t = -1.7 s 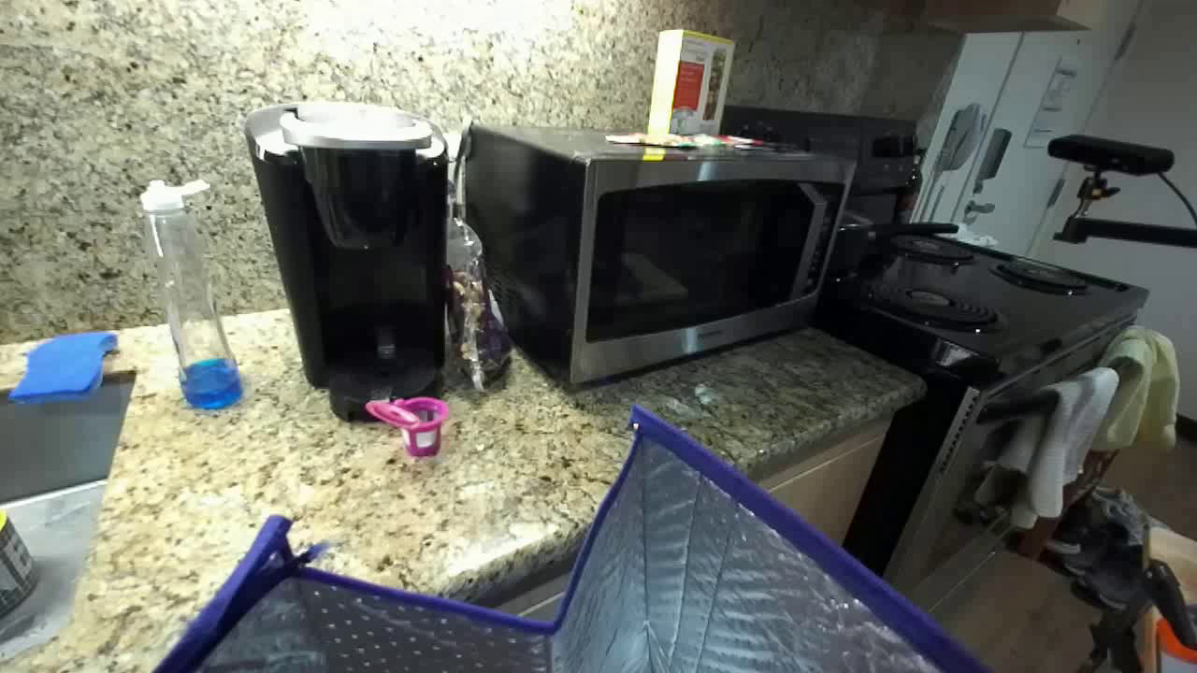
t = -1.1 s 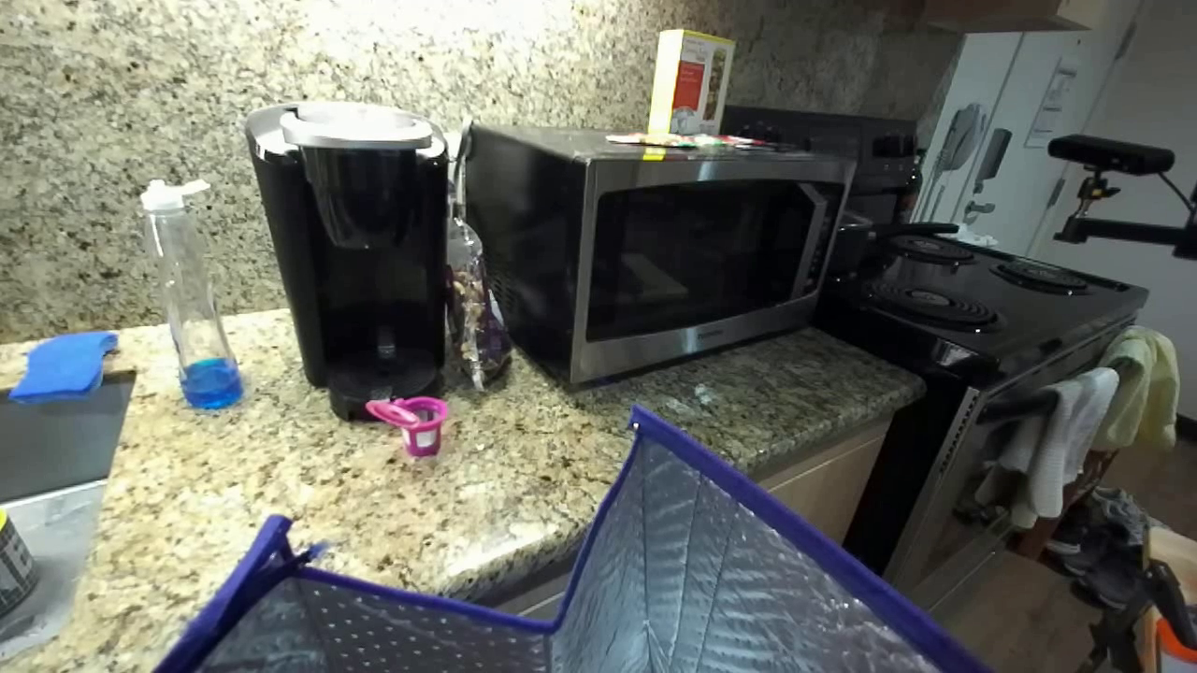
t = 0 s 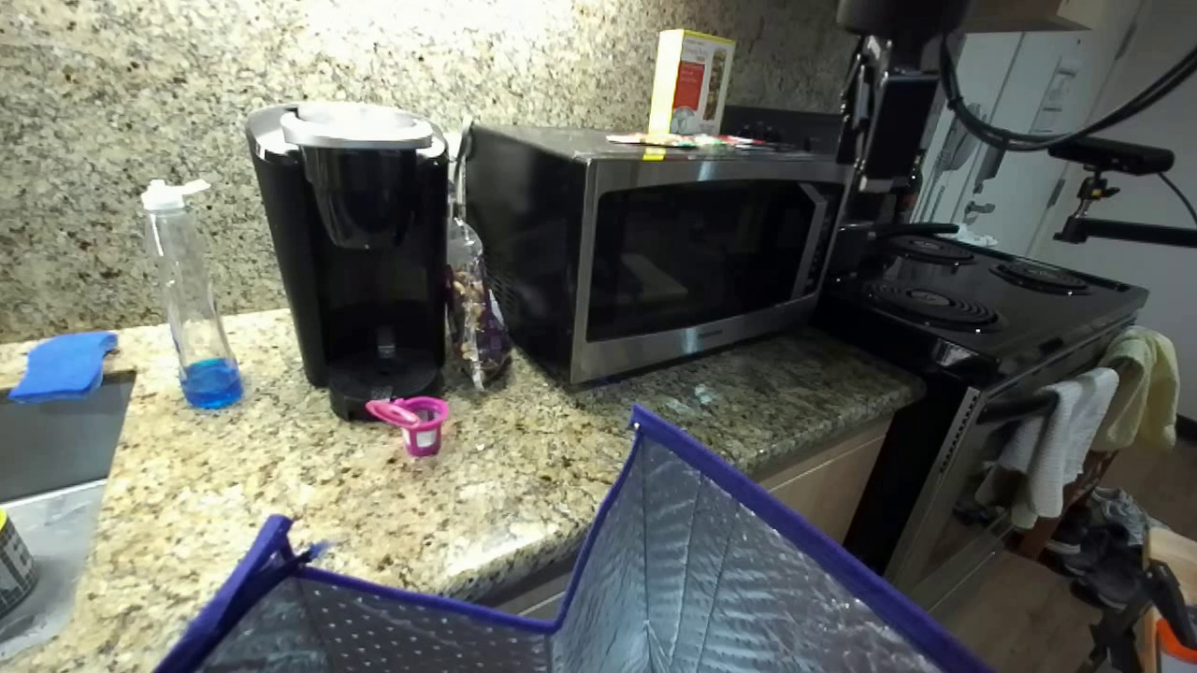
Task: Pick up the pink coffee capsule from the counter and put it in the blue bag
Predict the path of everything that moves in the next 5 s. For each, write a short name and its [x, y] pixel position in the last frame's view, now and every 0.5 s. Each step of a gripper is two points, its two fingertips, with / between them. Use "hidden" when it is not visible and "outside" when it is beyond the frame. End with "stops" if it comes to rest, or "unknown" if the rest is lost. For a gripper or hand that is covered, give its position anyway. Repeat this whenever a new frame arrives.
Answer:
gripper: [851, 163]/[861, 215] [830, 170]/[841, 223] [772, 182]/[775, 231] [634, 180]/[628, 225] [498, 241]/[495, 294] [462, 297]/[466, 352] [435, 309]/[443, 365] [440, 328]/[454, 383] [457, 312]/[480, 363] [419, 335]/[459, 383] [409, 370]/[454, 415]

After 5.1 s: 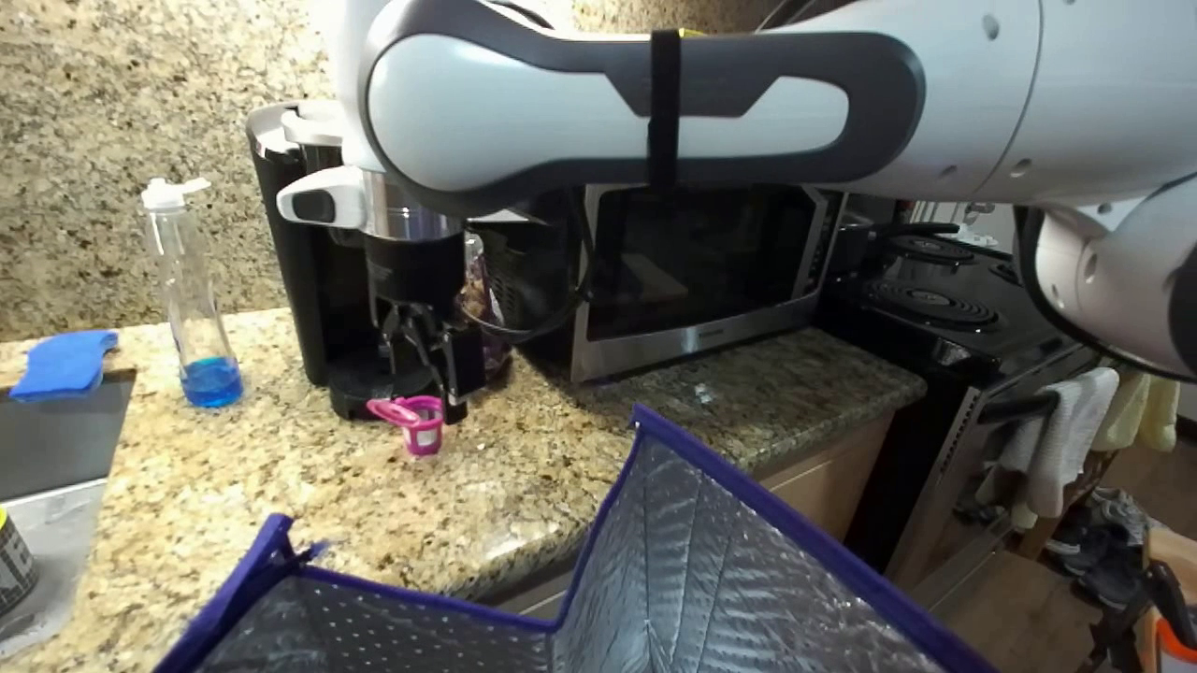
pink coffee capsule: [417, 423] [416, 423] [416, 423] [418, 426] [429, 445] [435, 454] [436, 458] [437, 461] [440, 460] stops
gripper: [409, 373]/[455, 418] [421, 402]/[466, 447] [432, 415]/[460, 443] [435, 417]/[440, 423] [432, 411]/[436, 416] [410, 384]/[415, 399] [424, 369]/[434, 415] [438, 367]/[451, 431] [432, 359]/[444, 426] [407, 359]/[416, 427] [419, 377]/[426, 444]

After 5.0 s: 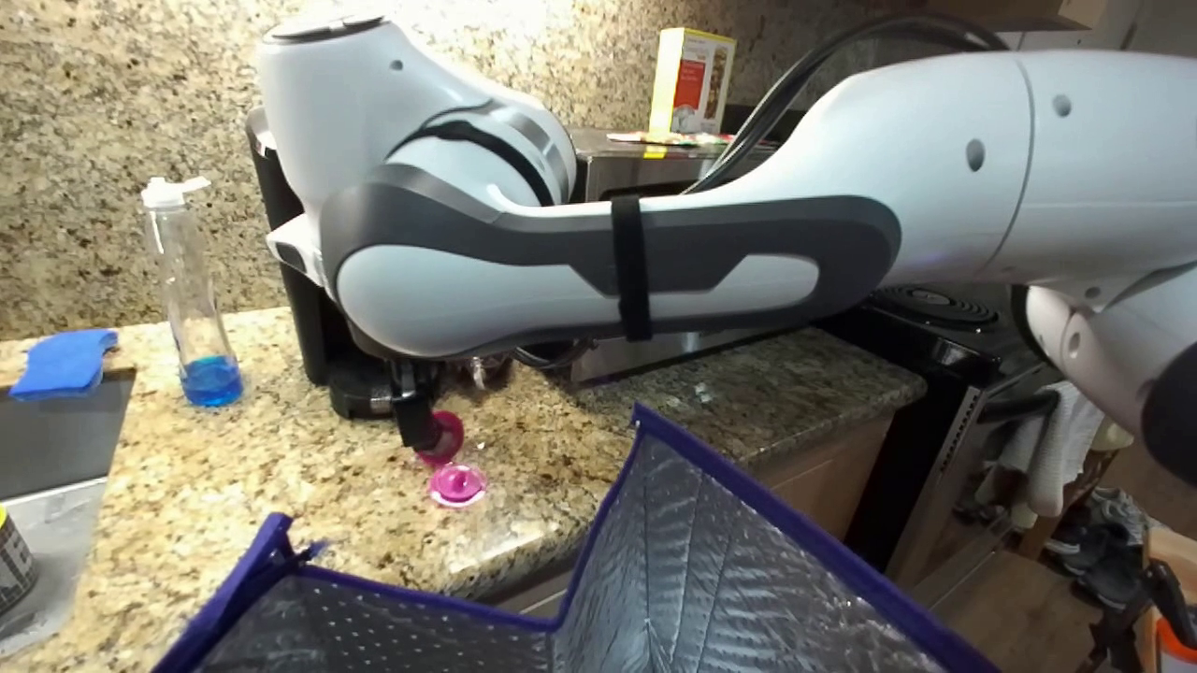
gripper: [419, 377]/[426, 444] [439, 376]/[448, 438] [449, 390]/[453, 419] [453, 398]/[454, 403] [447, 383]/[448, 389] [437, 369]/[439, 399] [426, 365]/[433, 429] [426, 358]/[443, 425] [419, 347]/[442, 412] [407, 347]/[429, 413] [421, 368]/[437, 417]

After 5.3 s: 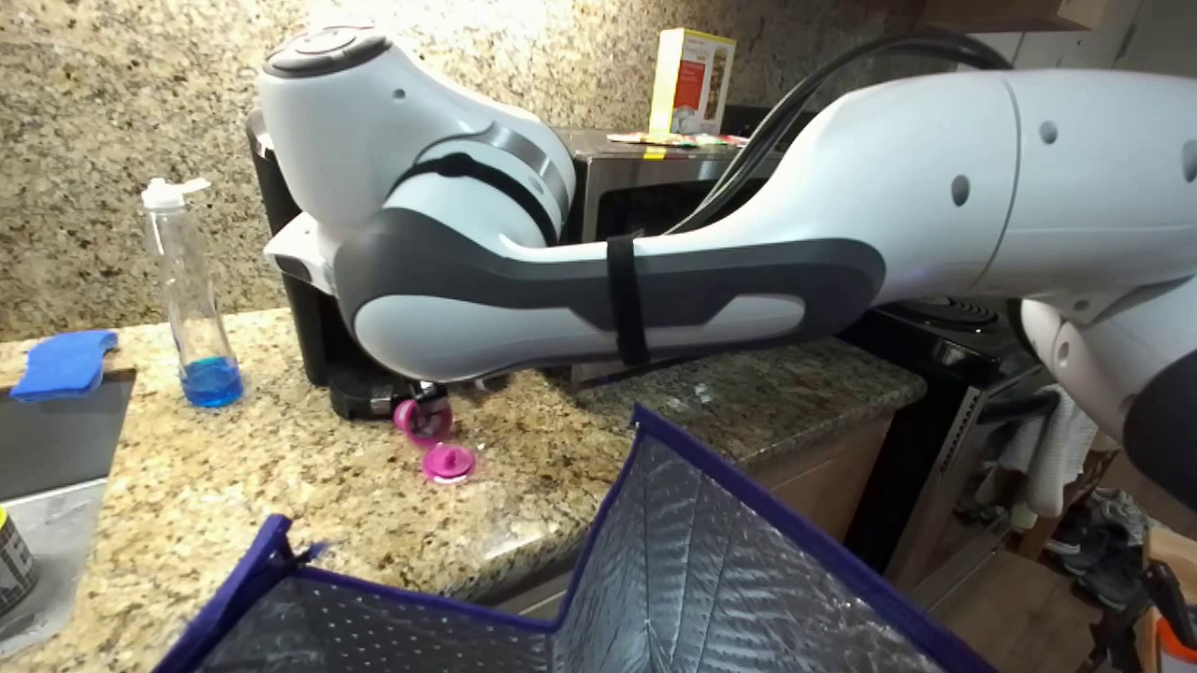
pink coffee capsule: [432, 436] [430, 413] [449, 412] [481, 401] [484, 374] [466, 327] [459, 278] [462, 279] [343, 331] [103, 446] [64, 567]
gripper: [423, 378]/[433, 410] [423, 385]/[425, 390] [421, 392]/[422, 397] [475, 373]/[477, 378] [488, 361]/[489, 367] [474, 279]/[472, 285] [483, 232]/[479, 239] [487, 243]/[484, 250] [456, 266]/[447, 276] [212, 348]/[178, 361] [187, 513]/[154, 530]

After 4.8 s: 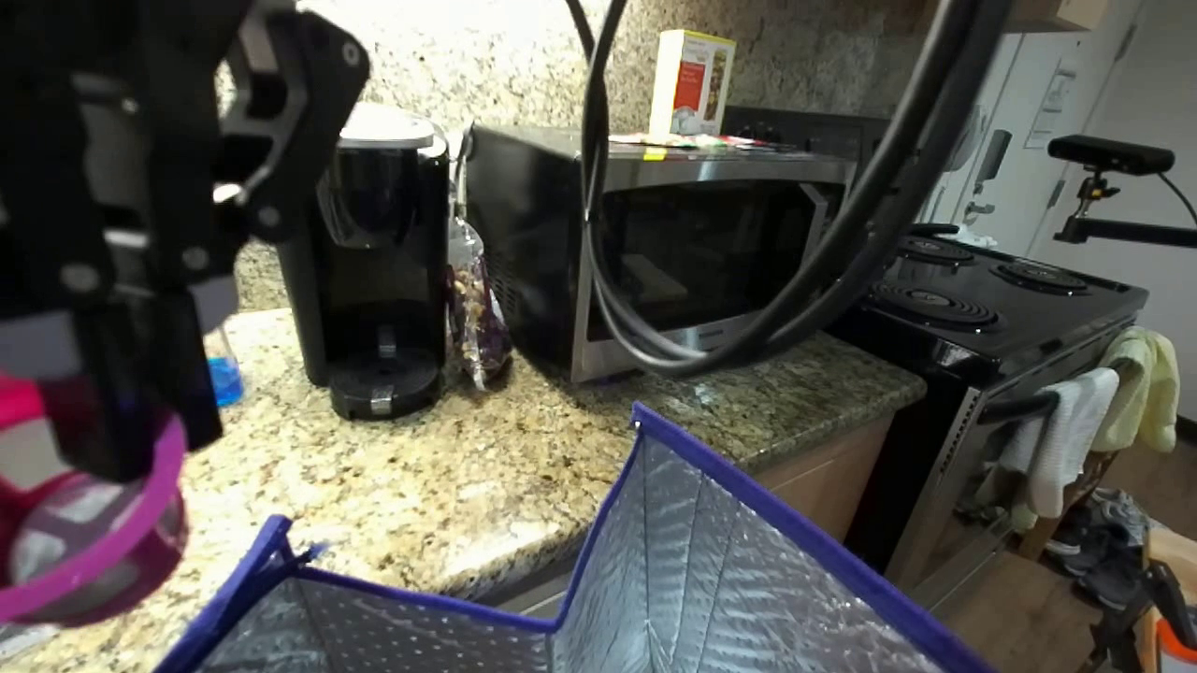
pink coffee capsule: [47, 509] [91, 654] hidden hidden hidden hidden hidden hidden hidden hidden hidden
gripper: [168, 441]/[134, 456] [216, 610]/[185, 628] outside outside outside outside [523, 594]/outside [337, 573]/[62, 648] [271, 513]/outside [242, 358]/outside [255, 207]/outside

